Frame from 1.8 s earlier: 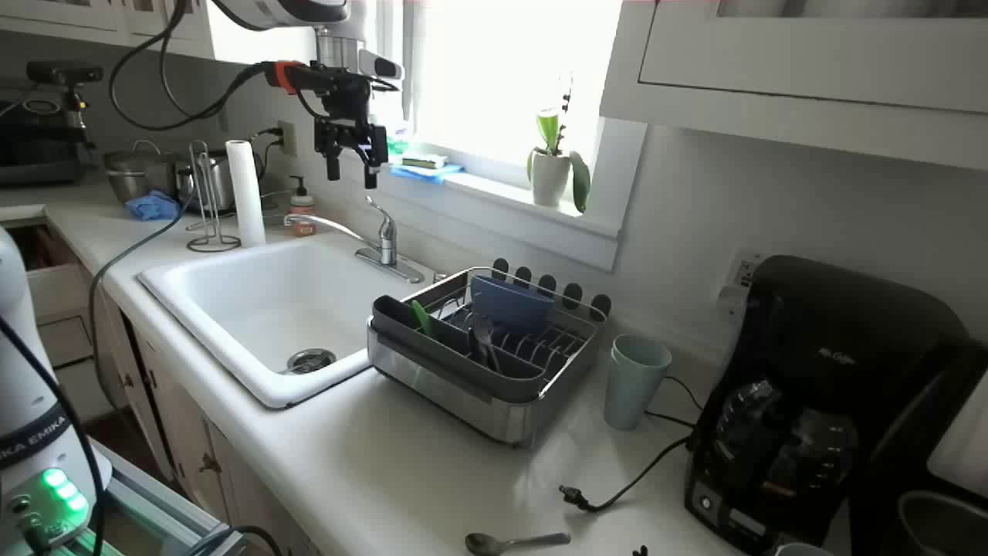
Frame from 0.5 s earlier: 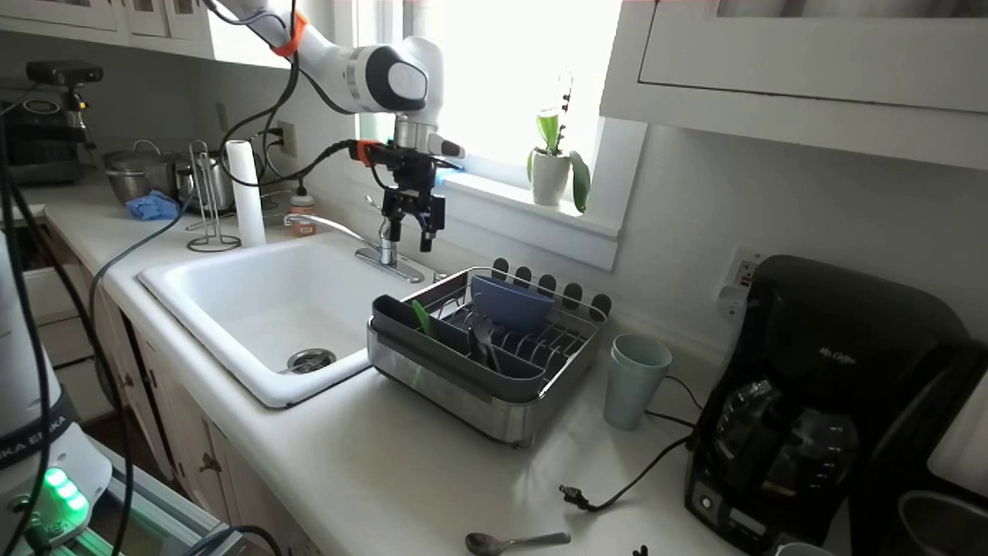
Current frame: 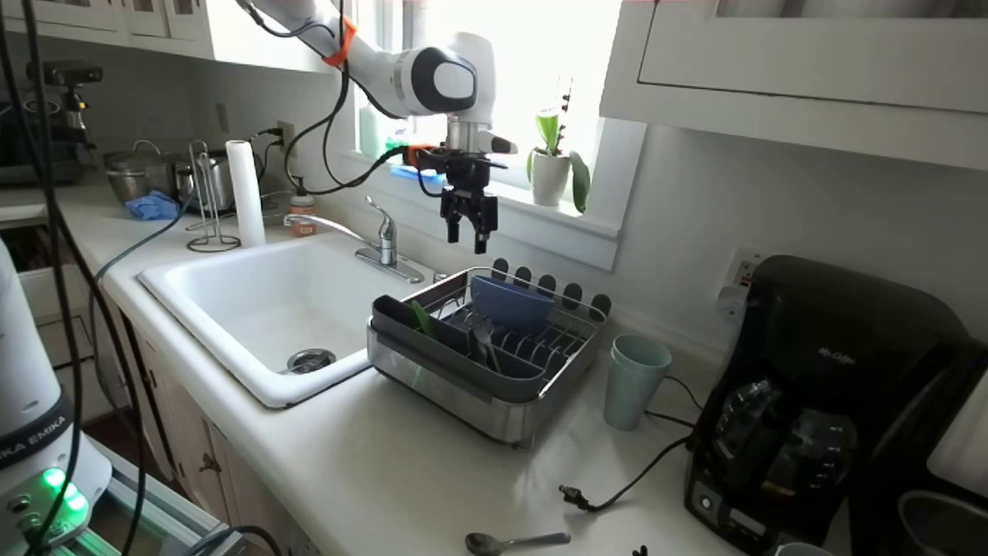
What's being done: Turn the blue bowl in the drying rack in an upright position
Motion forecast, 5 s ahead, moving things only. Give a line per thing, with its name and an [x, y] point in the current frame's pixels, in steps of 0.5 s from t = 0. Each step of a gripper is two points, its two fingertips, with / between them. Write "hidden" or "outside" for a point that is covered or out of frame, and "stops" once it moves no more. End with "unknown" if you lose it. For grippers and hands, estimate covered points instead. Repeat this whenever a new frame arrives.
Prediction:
blue bowl: [511, 306] [511, 306] [511, 306] [511, 306] [503, 300] [518, 307] [519, 307] [519, 307] [513, 301] [511, 285] [526, 266]
gripper: [478, 252]/[454, 243] [505, 273]/[486, 263] [519, 298]/[501, 287] [522, 308]/[511, 303] [528, 291]/[527, 291] [539, 276]/[533, 276] [543, 291]/[524, 289] [536, 321]/[517, 317] [527, 321]/[520, 319] [533, 279]/[531, 280] [553, 234]/[552, 235]

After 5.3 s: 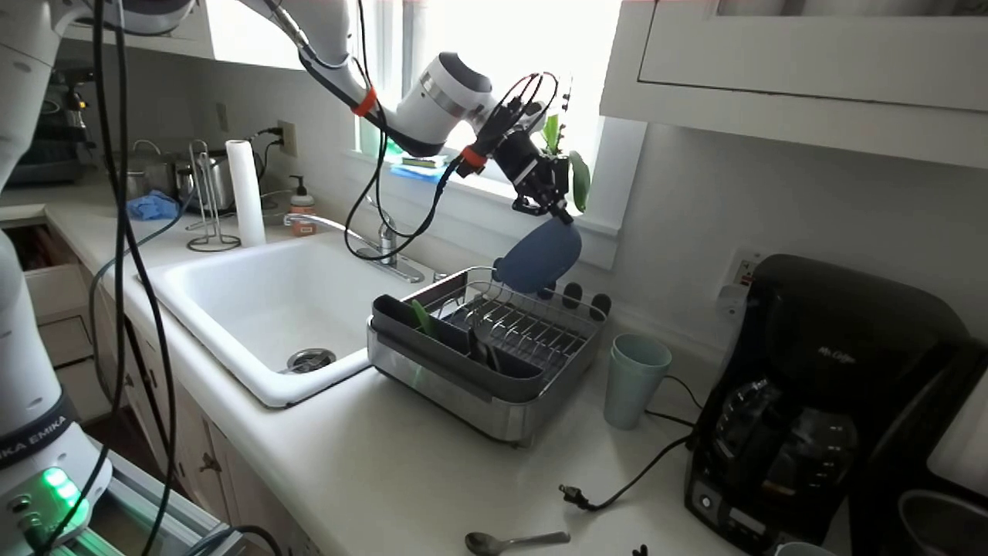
blue bowl: [539, 256] [532, 253] [520, 249] [502, 247] [502, 250] [508, 257] [506, 263] [503, 269] [500, 274] stops
gripper: [567, 222]/[566, 223] [558, 219]/[556, 220] [534, 209]/[533, 211] [508, 203]/[507, 205] [503, 203]/[503, 205] [508, 212]/[507, 214] [506, 217]/[506, 219] [506, 225]/[506, 227] [504, 229]/[504, 231] [500, 233]/[500, 235] [500, 232]/[497, 239]

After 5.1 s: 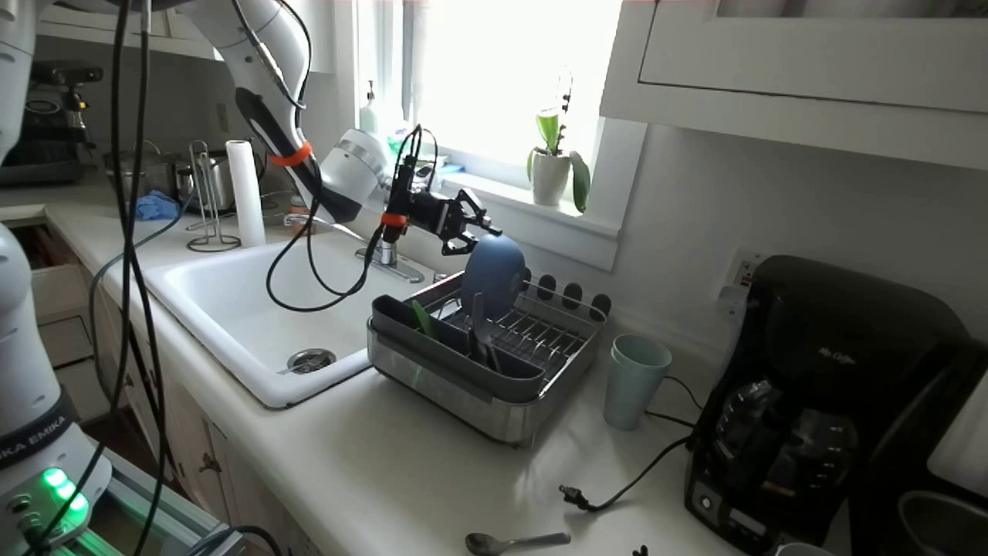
blue bowl: [494, 278] [530, 303] [549, 316] stops
gripper: [499, 231]/[494, 245] [497, 228]/[487, 258] [507, 228]/[494, 261] [551, 231]/[524, 268] [570, 250]/[534, 280] [562, 276]/[524, 300] [560, 281]/[525, 293] [556, 295]/[528, 303] [547, 309]/[524, 313] [544, 311]/[531, 314] [541, 306]/[521, 313]

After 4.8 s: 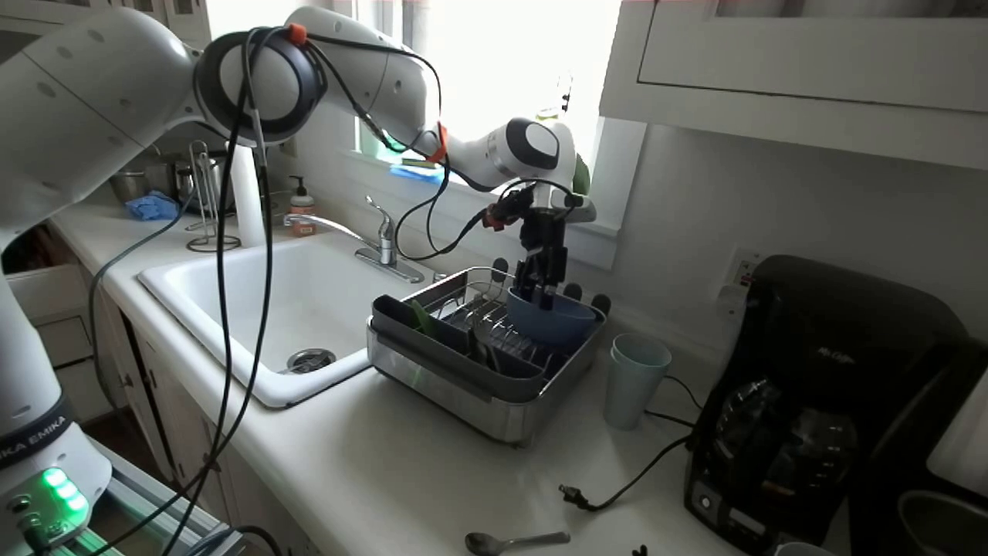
blue bowl: [551, 318] [548, 316] [548, 309] [551, 295] [553, 281] [553, 277] [555, 279] [542, 280] [524, 281] [517, 281] [514, 280]
gripper: [544, 309]/[525, 313] [536, 305]/[519, 312] [529, 313]/[525, 317] [547, 292]/[546, 293] [571, 253]/[571, 254] [573, 242]/[572, 244] [574, 238]/[573, 240] [553, 239]/[552, 241] [532, 237]/[531, 239] [521, 237]/[520, 239] [516, 236]/[516, 238]

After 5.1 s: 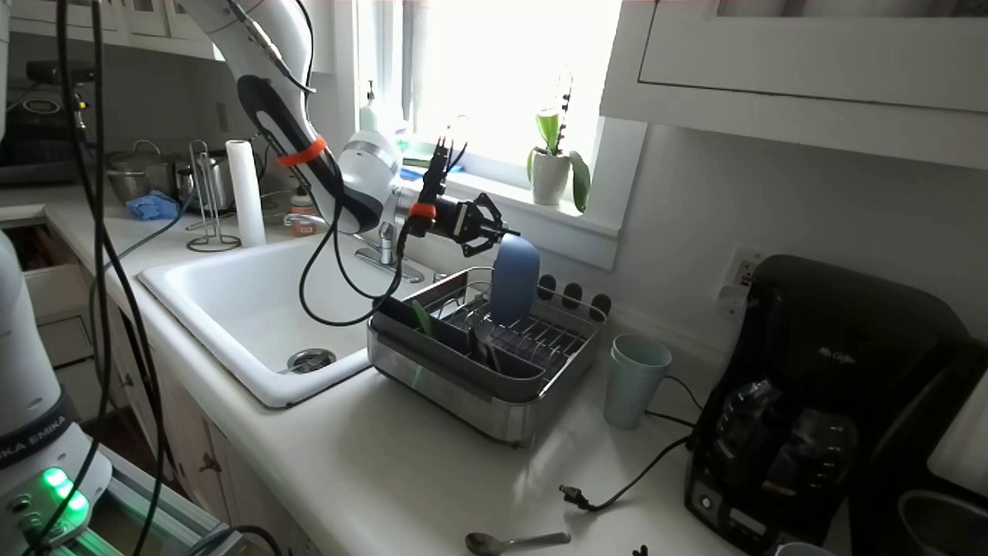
gripper: [516, 235]/[516, 237] [510, 239]/[509, 242] [511, 236]/[511, 239] [520, 234]/[520, 236] [530, 238]/[530, 240] [529, 239]/[528, 241] [523, 240]/[522, 243] [522, 235]/[518, 256] [521, 225]/[513, 267] [522, 224]/[513, 267] [526, 217]/[508, 258]

